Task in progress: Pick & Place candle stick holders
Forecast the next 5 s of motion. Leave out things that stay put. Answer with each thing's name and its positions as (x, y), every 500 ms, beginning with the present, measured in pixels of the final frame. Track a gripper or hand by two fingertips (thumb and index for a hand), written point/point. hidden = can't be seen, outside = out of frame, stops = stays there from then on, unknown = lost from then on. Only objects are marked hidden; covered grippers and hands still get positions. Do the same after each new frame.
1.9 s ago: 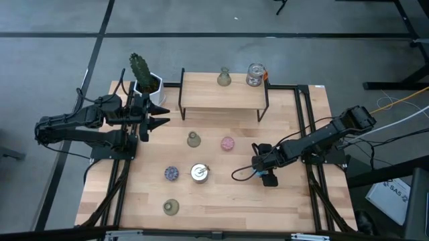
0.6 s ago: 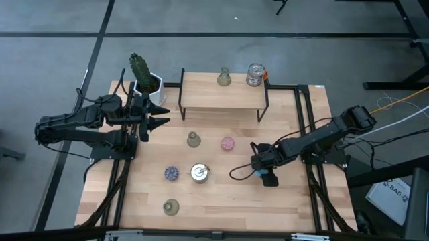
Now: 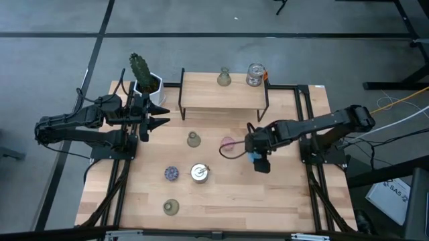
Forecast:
light blue round candle tin: (253, 156) (252, 146) (251, 135) (246, 122) (241, 110) (238, 97) (238, 90) (234, 93) (232, 95) stops
robot's right gripper: (254, 163)/(255, 150) (253, 155)/(255, 142) (250, 142)/(253, 129) (244, 127)/(248, 115) (238, 119)/(243, 107) (233, 105)/(240, 95) (233, 97)/(241, 89) (230, 100)/(238, 92) (228, 102)/(236, 93) stops

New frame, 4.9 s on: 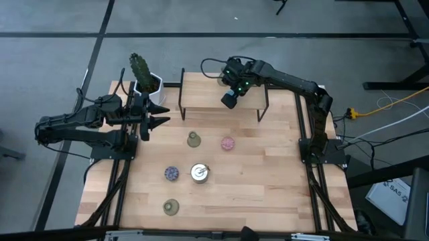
light blue round candle tin: (231, 96) (231, 96) (231, 97) (231, 97) (231, 97) (231, 97) (231, 98) (229, 97) (225, 96) (221, 94) (220, 94)
robot's right gripper: (227, 102)/(235, 92) (225, 100)/(234, 90) (237, 100)/(245, 88) (243, 99)/(247, 91) (245, 96)/(246, 92) (243, 93)/(244, 92) (244, 94)/(244, 94) (242, 99)/(242, 99) (234, 99)/(234, 99) (225, 94)/(225, 94) (222, 87)/(222, 87)

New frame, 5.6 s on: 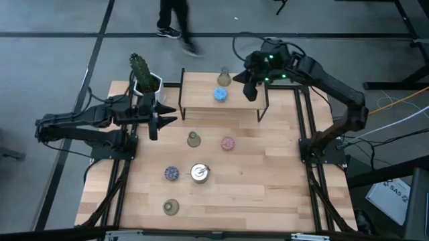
robot's left gripper: (177, 110)/(178, 118) (185, 109)/(186, 117) (187, 106)/(189, 114) (187, 100)/(190, 112) (199, 95)/(202, 109) (204, 86)/(209, 102) (210, 84)/(215, 100) (212, 86)/(217, 102) (214, 84)/(220, 98) (216, 83)/(221, 99) (218, 84)/(223, 99)
robot's right gripper: (233, 79)/(233, 79) (248, 81)/(248, 81) (250, 82)/(250, 82) (257, 85)/(257, 85) (264, 89)/(264, 89) (264, 89)/(264, 89) (264, 90)/(264, 90) (265, 91)/(265, 91) (267, 95)/(267, 95) stops

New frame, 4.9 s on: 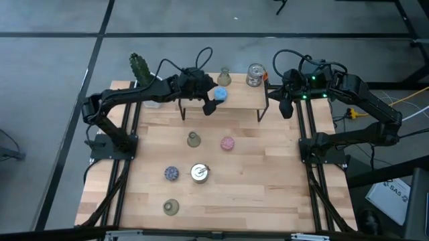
light blue round candle tin: (220, 94) (220, 94) (220, 94) (221, 94) (221, 94) (221, 93) (221, 93) (219, 92) (213, 85) (207, 79) (201, 74)
human hand: outside outside outside outside outside outside outside outside outside (179, 232)/(174, 226) (172, 224)/(166, 220)
robot's left gripper: (219, 85)/(224, 101) (218, 83)/(223, 98) (219, 88)/(224, 103) (221, 87)/(227, 101) (221, 86)/(227, 101) (221, 85)/(227, 100) (221, 86)/(226, 99) (222, 87)/(226, 98) (218, 85)/(223, 96) (205, 72)/(212, 82) (196, 68)/(204, 76)

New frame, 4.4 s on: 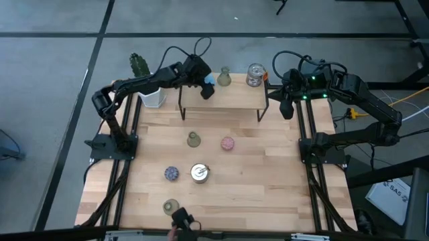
light blue round candle tin: (208, 80) (202, 75) (198, 73) (197, 74) (197, 75) stops
human hand: (180, 234)/(175, 227) (174, 226)/(168, 222) (169, 222)/(163, 219) (167, 225)/(160, 222) (168, 224)/(161, 221) (168, 224)/(160, 221) (167, 224)/(157, 220) (166, 224)/(156, 219) stops
robot's left gripper: (208, 75)/(214, 85) (197, 68)/(205, 76) (194, 67)/(203, 75) (194, 70)/(203, 78) (195, 70)/(203, 78) (193, 69)/(201, 77) (193, 70)/(201, 79) (192, 71)/(201, 79) stops

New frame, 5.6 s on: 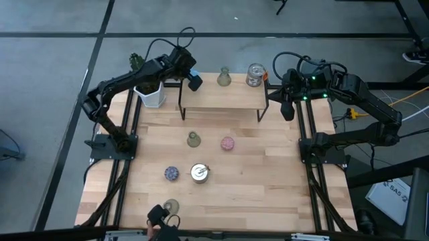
robot's left gripper: (189, 67)/(200, 78) (197, 77)/(203, 92) (202, 101)/(201, 118) (198, 107)/(197, 124) (194, 116)/(192, 132) (197, 126)/(191, 141) (197, 131)/(191, 147) (197, 130)/(191, 146) (196, 131)/(191, 145) stops

